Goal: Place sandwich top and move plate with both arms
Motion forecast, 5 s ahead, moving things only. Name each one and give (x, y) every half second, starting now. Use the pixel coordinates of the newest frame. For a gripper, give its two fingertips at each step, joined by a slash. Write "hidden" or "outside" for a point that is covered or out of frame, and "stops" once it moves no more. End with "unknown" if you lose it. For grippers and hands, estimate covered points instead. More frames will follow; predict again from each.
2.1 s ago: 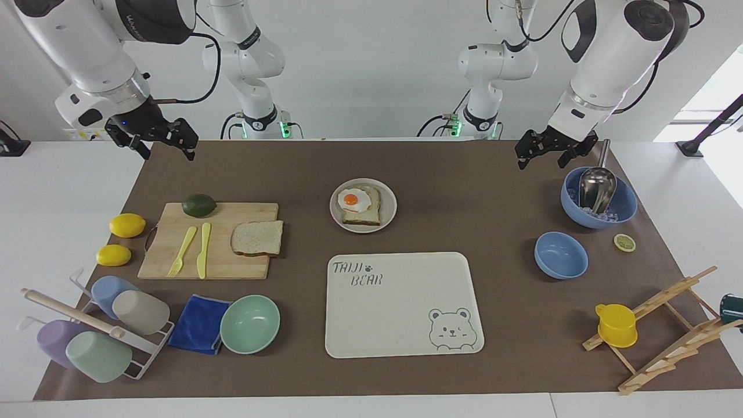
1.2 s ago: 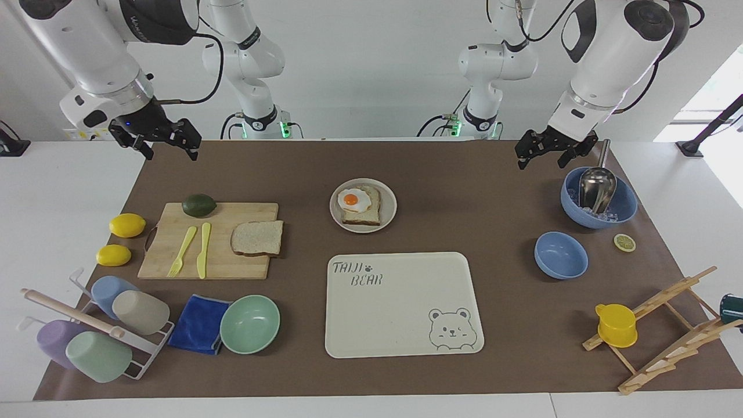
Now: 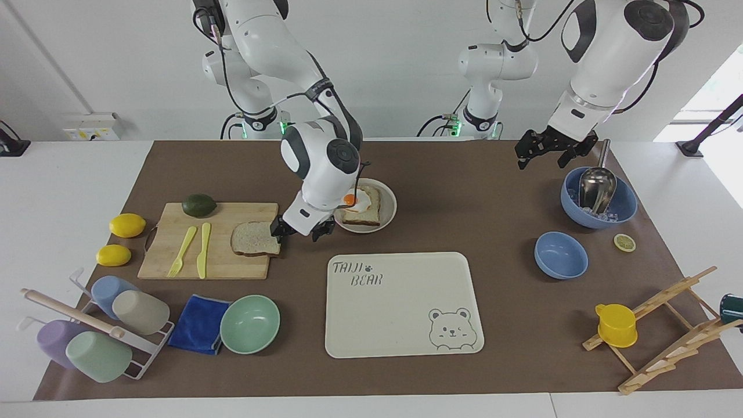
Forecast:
plain bread slice: (257, 238) (257, 238) (257, 238) (257, 238) (257, 238) (278, 229) (323, 208) (349, 197) (355, 199) stops
robot's right gripper: (279, 240)/(312, 239) (267, 244)/(299, 244) (262, 243)/(291, 244) (259, 241)/(288, 242) (265, 240)/(281, 240) (278, 232)/(282, 232) (343, 198)/(345, 198) (363, 186)/(365, 187) (368, 193)/(371, 193) (358, 187)/(384, 189) (274, 190)/(310, 194)

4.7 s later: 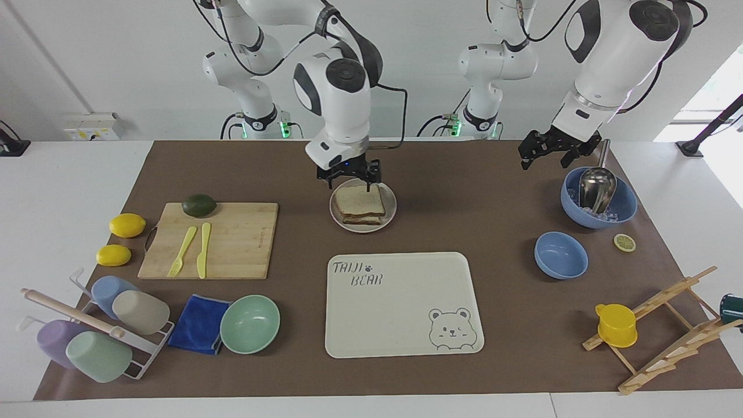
plain bread slice: (359, 201) (359, 201) (359, 201) (359, 201) (359, 201) (359, 201) (359, 201) (359, 201) (361, 204) (362, 208) (382, 224)
round white plate: (363, 206) (363, 206) (363, 206) (363, 206) (363, 206) (363, 206) (363, 206) (363, 206) (364, 207) (368, 212) (386, 227)
sandwich base bread slice: (361, 206) (361, 206) (361, 206) (361, 206) (361, 206) (361, 206) (361, 206) (361, 206) (363, 208) (365, 213) (385, 228)
robot's left gripper: (527, 167)/(563, 165) (509, 174)/(544, 172) (441, 187)/(473, 187) (404, 203)/(433, 202) (393, 203)/(418, 202) (390, 203)/(409, 202) (387, 206)/(403, 205) (392, 207)/(397, 207) (393, 207)/(395, 207) (403, 207)/(404, 207) (421, 216)/(422, 216)
robot's right gripper: (333, 187)/(366, 189) (239, 188)/(277, 191) (169, 163)/(211, 163) (168, 164)/(209, 163) (169, 154)/(209, 152) (163, 155)/(203, 154) stops

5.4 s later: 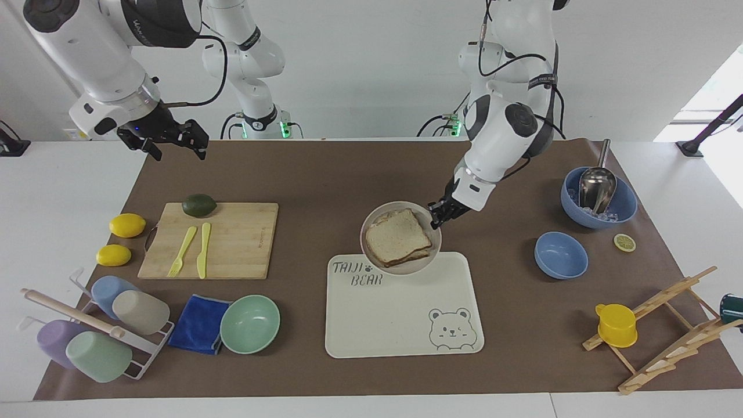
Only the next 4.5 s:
plain bread slice: (397, 236) (408, 282) (406, 297) stops
round white plate: (401, 238) (411, 281) (410, 297) stops
sandwich base bread slice: (399, 239) (408, 282) (407, 297) stops
robot's left gripper: (443, 242)/(444, 242) (443, 276)/(444, 276) (443, 285)/(444, 284) (437, 284)/(447, 282) (451, 285)/(478, 278) (506, 254)/(537, 245) (520, 192)/(556, 186) (531, 168)/(567, 166) (538, 163)/(574, 162) (540, 155)/(577, 155)

